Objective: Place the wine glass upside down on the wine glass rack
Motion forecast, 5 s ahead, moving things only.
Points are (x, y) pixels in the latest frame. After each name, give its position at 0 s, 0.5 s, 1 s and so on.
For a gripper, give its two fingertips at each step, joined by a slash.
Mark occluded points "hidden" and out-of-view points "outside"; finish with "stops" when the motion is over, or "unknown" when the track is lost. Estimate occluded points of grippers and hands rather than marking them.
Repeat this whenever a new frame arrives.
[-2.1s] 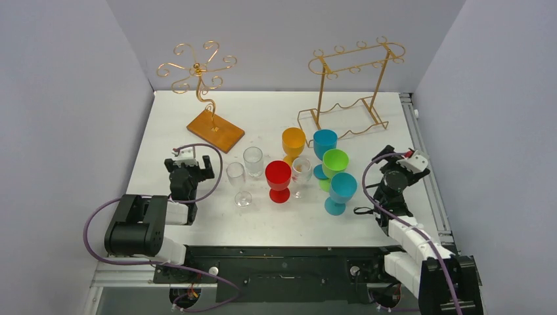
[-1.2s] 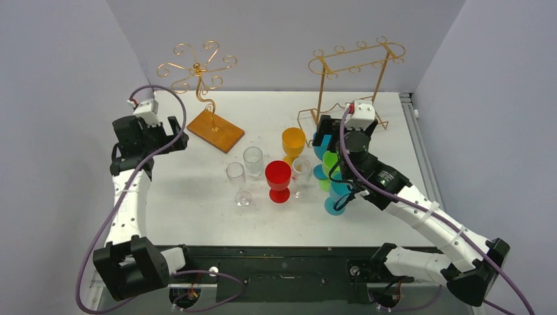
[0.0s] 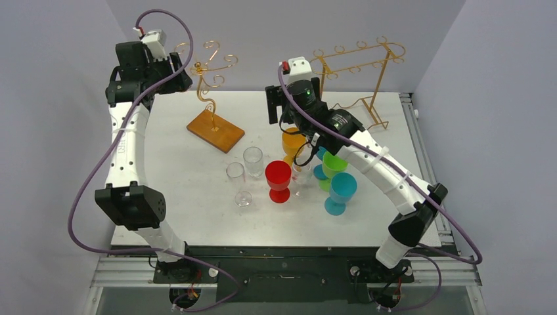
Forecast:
gold spiral glass rack with wooden base: (204, 101) (205, 101) (203, 103) (201, 104) (200, 104) (198, 104) (197, 105) (198, 106) (210, 108) (227, 111) (229, 113)
robot's left gripper: (176, 83)/(191, 81) (187, 84)/(189, 84) (186, 101)/(187, 101) (187, 103)/(188, 102) (183, 103)/(185, 103) (181, 103)/(182, 102) (181, 103)/(183, 103) (178, 103)/(181, 102) (173, 100)/(181, 96) stops
robot's right gripper: (273, 107)/(301, 101) (258, 92)/(285, 87) (240, 93)/(266, 87) (221, 91)/(240, 89) (222, 88)/(225, 88) (216, 86)/(230, 87) (213, 88)/(218, 89) (217, 90)/(219, 91) (227, 93)/(230, 94) (245, 97)/(247, 98) (246, 96)/(265, 101)

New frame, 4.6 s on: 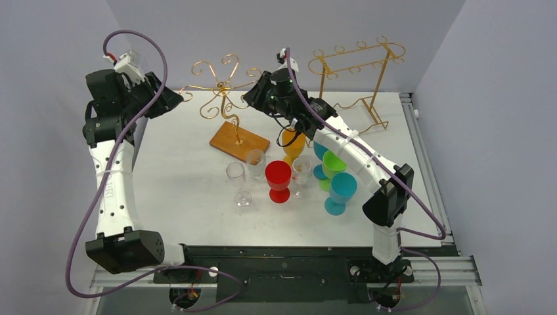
clear champagne flute: (238, 184) (238, 184) (238, 184) (238, 184) (238, 184) (238, 184) (238, 184) (235, 187) (218, 189) (207, 187) (204, 184)
robot's left gripper: (173, 101)/(181, 97) (171, 103)/(184, 98) (169, 106)/(182, 100) (166, 105)/(181, 99) (165, 106)/(181, 99) (165, 107)/(182, 100) (164, 110)/(183, 103) (162, 110)/(183, 103) (161, 109)/(183, 102) (157, 104)/(181, 97) (155, 104)/(179, 96)
robot's right gripper: (244, 97)/(248, 98) (253, 101)/(274, 103) (251, 137)/(269, 131) (242, 152)/(254, 145) (234, 148)/(247, 142) (243, 148)/(261, 139) (238, 167)/(252, 159) (236, 172)/(242, 168) (223, 170)/(225, 169) (204, 168)/(207, 166) (202, 168)/(218, 157)

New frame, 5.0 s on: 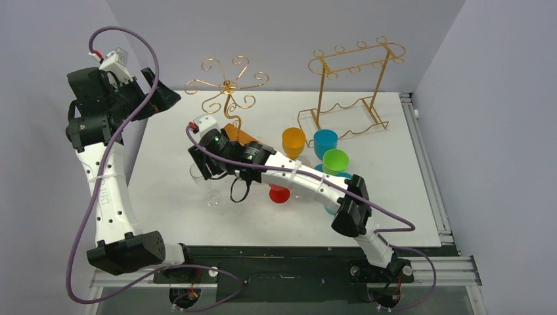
clear short-stemmed wine glass: hidden (257, 166) hidden hidden hidden hidden (246, 151) (237, 132) (229, 125) (224, 123) (219, 117)
robot's left gripper: (155, 105)/(179, 96) (151, 106)/(175, 96) (148, 106)/(172, 96) (150, 106)/(173, 96) (150, 106)/(173, 96) (151, 106)/(174, 96) (156, 109)/(178, 102) (185, 121)/(206, 126) (199, 126)/(216, 134) (206, 128)/(213, 131) (208, 127)/(210, 128)
robot's right gripper: (203, 167)/(220, 156) (230, 150)/(246, 142) (235, 160)/(249, 151) (243, 166)/(253, 160) (244, 167)/(250, 163) (244, 171)/(247, 169) (238, 148)/(242, 146) (231, 128)/(235, 125) (219, 124)/(223, 123) (214, 124)/(218, 123) (208, 122)/(218, 119)

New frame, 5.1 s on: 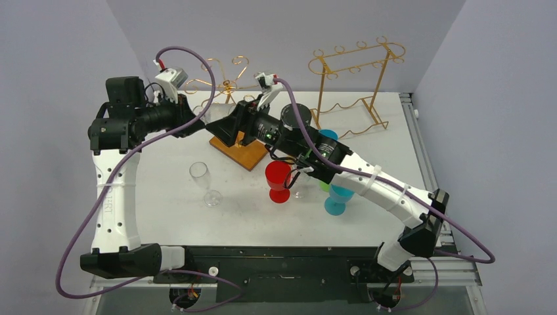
clear short-stemmed wine glass: (218, 115) (213, 127) (214, 141) (215, 150) (214, 153) (216, 154) (217, 154) (220, 147) (224, 134) (224, 139) (231, 145)
robot's left gripper: (203, 123)/(205, 124) (189, 115)/(191, 116) (197, 126)/(198, 128) (202, 129)/(203, 131) (206, 138)/(207, 140) (205, 135)/(206, 137) (205, 135)/(206, 137) (196, 120)/(212, 148) (169, 99)/(199, 124) (146, 91)/(173, 98) (165, 102)/(186, 108)
robot's right gripper: (208, 125)/(223, 119) (234, 129)/(253, 121) (216, 143)/(229, 131) (216, 171)/(226, 151) (203, 183)/(209, 161) (211, 179)/(217, 160) (213, 179)/(218, 161) (217, 171)/(226, 154) (219, 153)/(233, 140) (217, 144)/(231, 133) (223, 151)/(236, 141)

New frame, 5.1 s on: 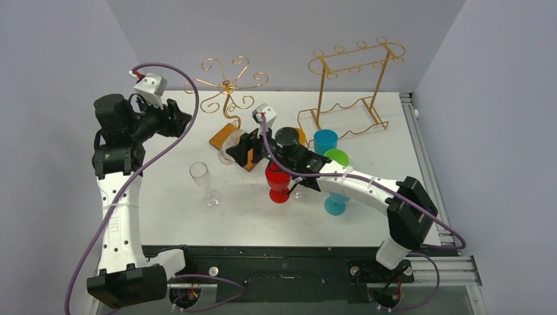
clear short-stemmed wine glass: (234, 146) (241, 121) (236, 126) (231, 127) (227, 134) (224, 142) (222, 150) (221, 149) (221, 148) (221, 148) (225, 152)
robot's left gripper: (176, 110)/(190, 115) (201, 124)/(217, 138) (214, 133)/(221, 141) (213, 131)/(214, 132) (205, 130)/(207, 132) (206, 134)/(207, 136) (207, 135)/(208, 136) (209, 136)/(210, 137) (210, 137)/(211, 139) stops
robot's right gripper: (228, 149)/(242, 139) (234, 126)/(250, 113) (228, 130)/(243, 117) (226, 135)/(241, 122) (227, 156)/(238, 144) (229, 159)/(237, 145) (226, 164)/(234, 148) (215, 176)/(220, 159) (217, 174)/(216, 158) (217, 174)/(214, 158) (226, 180)/(228, 157)

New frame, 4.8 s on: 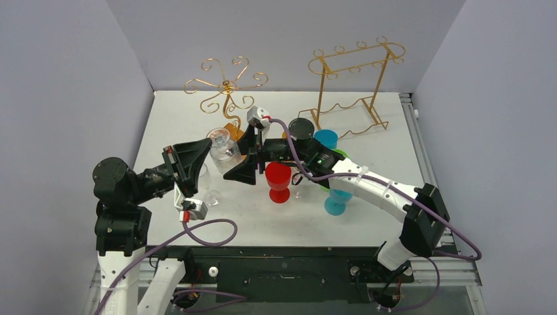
clear short-stemmed wine glass: (225, 151) (227, 154) (225, 153) (224, 153) (223, 151) (223, 148) (225, 145) (229, 132) (226, 123) (223, 115) (225, 116)
robot's left gripper: (211, 139)/(212, 141) (212, 139)/(213, 141) (212, 140)/(213, 142) (213, 140)/(213, 141) (212, 138)/(212, 140) (211, 137)/(212, 139) (208, 131)/(212, 139) (186, 96)/(207, 127) (156, 87)/(183, 101) (155, 79)/(178, 86) (168, 85)/(185, 90)
robot's right gripper: (223, 176)/(225, 154) (230, 183)/(230, 158) (240, 179)/(240, 153) (236, 173)/(236, 146) (219, 172)/(222, 147) (213, 173)/(216, 150) (216, 167)/(221, 148) (222, 151)/(232, 135) (217, 142)/(229, 128) (215, 133)/(228, 121) (216, 129)/(229, 118)

